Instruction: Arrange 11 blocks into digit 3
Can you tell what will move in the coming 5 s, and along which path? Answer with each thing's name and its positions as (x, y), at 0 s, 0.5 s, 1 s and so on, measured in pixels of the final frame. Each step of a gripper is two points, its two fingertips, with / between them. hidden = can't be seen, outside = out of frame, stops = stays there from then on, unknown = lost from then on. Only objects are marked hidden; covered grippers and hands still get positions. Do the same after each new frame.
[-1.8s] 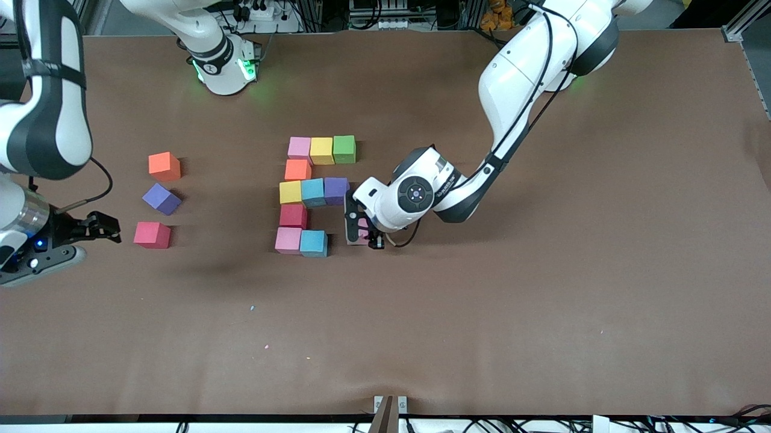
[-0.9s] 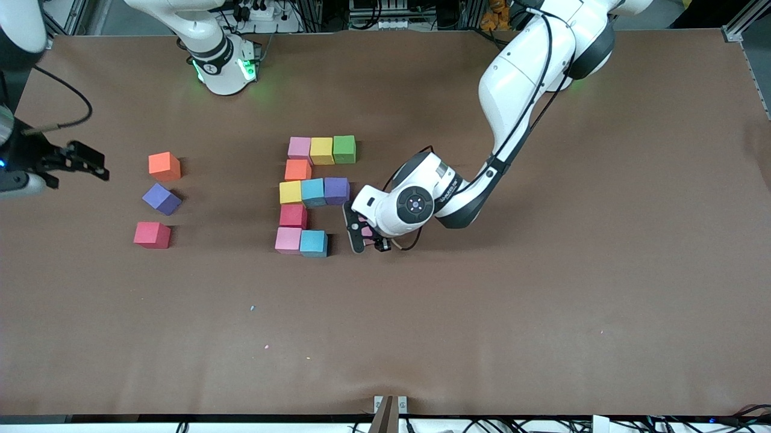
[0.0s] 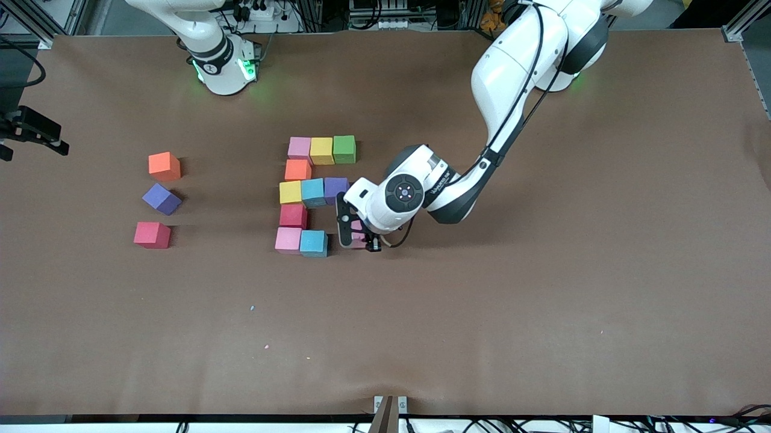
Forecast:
pink block: (353, 235) (354, 243) (352, 248) (350, 247) (348, 247) (346, 247) (344, 249) stops
robot's left gripper: (363, 222)/(365, 240) (363, 232)/(363, 250) (360, 236)/(362, 254) (359, 236)/(360, 253) (355, 235)/(355, 253) (355, 236)/(355, 252) (355, 235)/(355, 254) (353, 228)/(354, 259) (351, 228)/(350, 258) (355, 231)/(351, 261) (348, 229)/(350, 260)

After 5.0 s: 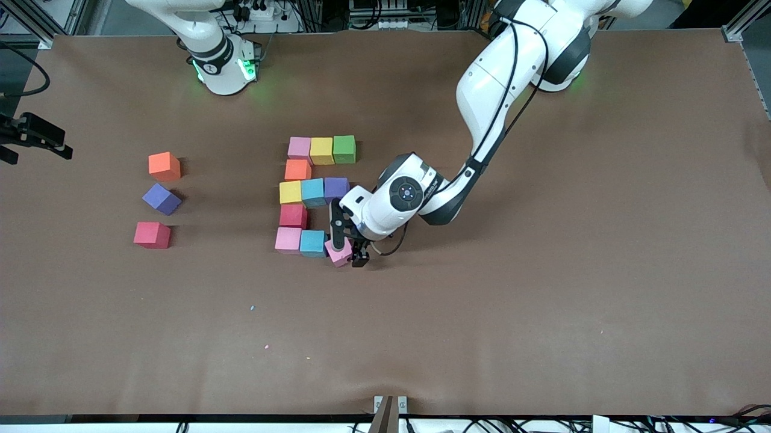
robot's left gripper: (347, 229)/(350, 260) (339, 233)/(348, 263) (331, 234)/(342, 264) (335, 238)/(342, 267) (337, 237)/(338, 266) (337, 233)/(333, 261) (346, 232)/(339, 258) (345, 231)/(337, 257) (338, 228)/(331, 256) (339, 208)/(336, 241) (367, 204)/(380, 239)

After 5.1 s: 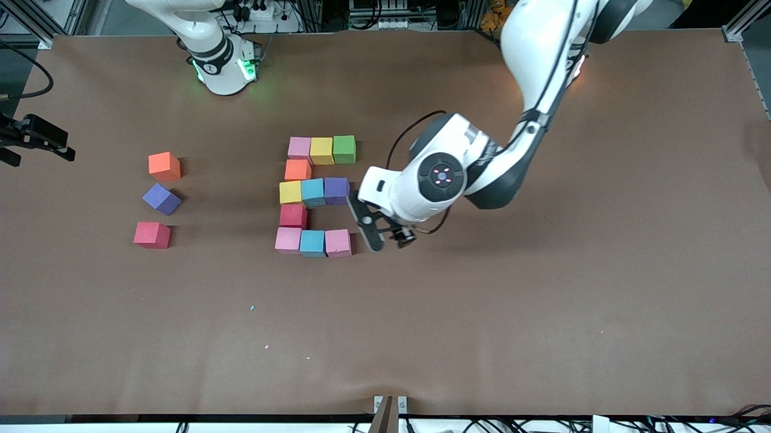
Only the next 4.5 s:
robot's left gripper: (377, 202)/(394, 235) (400, 193)/(425, 222) (419, 179)/(447, 206) (438, 169)/(470, 193) (481, 170)/(518, 191) (576, 187)/(622, 201) (651, 181)/(705, 188) (658, 174)/(704, 168) (653, 162)/(699, 156) (653, 161)/(701, 155)
robot's right gripper: (23, 162)/(73, 157) (21, 162)/(72, 157) (22, 162)/(72, 157) (26, 154)/(76, 148) (23, 147)/(74, 141) (27, 146)/(77, 140) (20, 148)/(69, 144) (18, 154)/(67, 150) stops

